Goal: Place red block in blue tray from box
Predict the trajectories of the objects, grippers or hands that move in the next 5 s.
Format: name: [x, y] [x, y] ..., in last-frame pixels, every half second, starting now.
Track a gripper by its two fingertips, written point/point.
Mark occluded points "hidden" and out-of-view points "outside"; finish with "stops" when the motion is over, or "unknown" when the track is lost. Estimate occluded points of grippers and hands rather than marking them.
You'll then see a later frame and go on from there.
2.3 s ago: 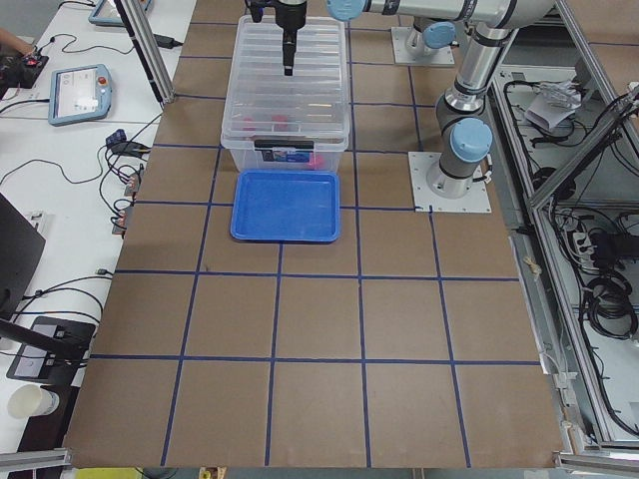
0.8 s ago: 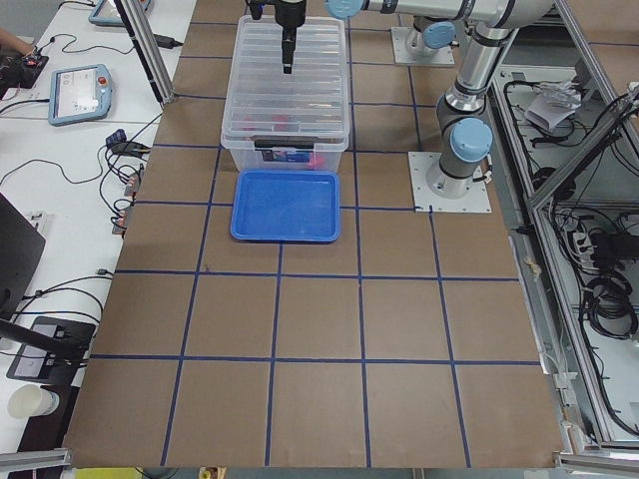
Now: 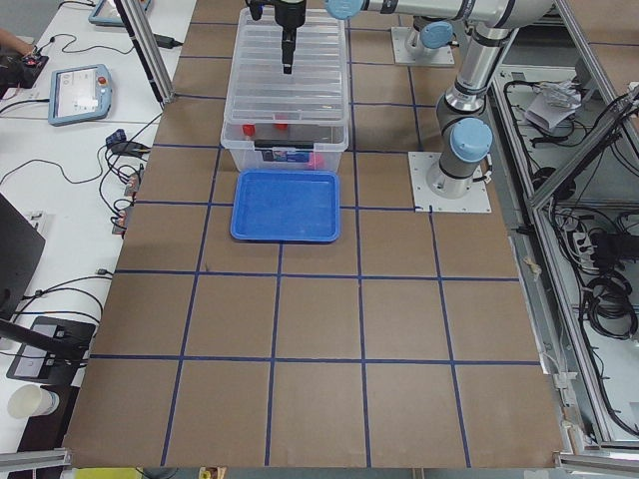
clear plastic box lid: [289, 65] [289, 45] stops
robot's left gripper: [288, 75]/[289, 55] [288, 74]/[289, 55] [288, 75]/[290, 55] [288, 75]/[290, 56] [288, 77]/[290, 57] [283, 102]/[284, 82] [289, 123]/[287, 104] [287, 136]/[284, 118] [289, 146]/[286, 127] [292, 152]/[289, 134] [293, 154]/[290, 139]
robot's right gripper: [284, 16]/outside [286, 1]/outside outside outside outside outside stops

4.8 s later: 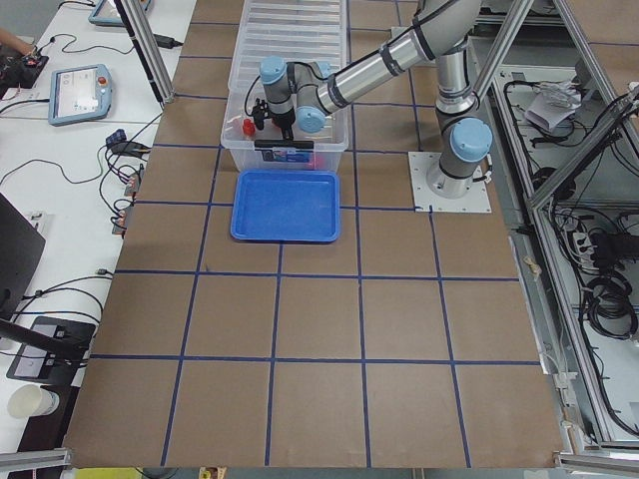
clear plastic box lid: [290, 41] [290, 41] [290, 41] [290, 41] [290, 41] [290, 41] [289, 44] [289, 53] [289, 61] [288, 67] [288, 71]
red block: hidden hidden [267, 115] [263, 112] [266, 135] [275, 176] [282, 203] stops
robot's left gripper: [292, 154]/[289, 137] [291, 151]/[290, 144] [278, 130]/[277, 124] [272, 110]/[271, 102] [276, 165]/[277, 156] [282, 198]/[283, 189] [277, 201]/[280, 182] [263, 129]/[269, 107] [283, 69]/[286, 49] [283, 71]/[285, 51] [296, 82]/[298, 62]
robot's right gripper: outside outside outside outside outside outside outside outside [295, 10]/outside [291, 12]/outside outside

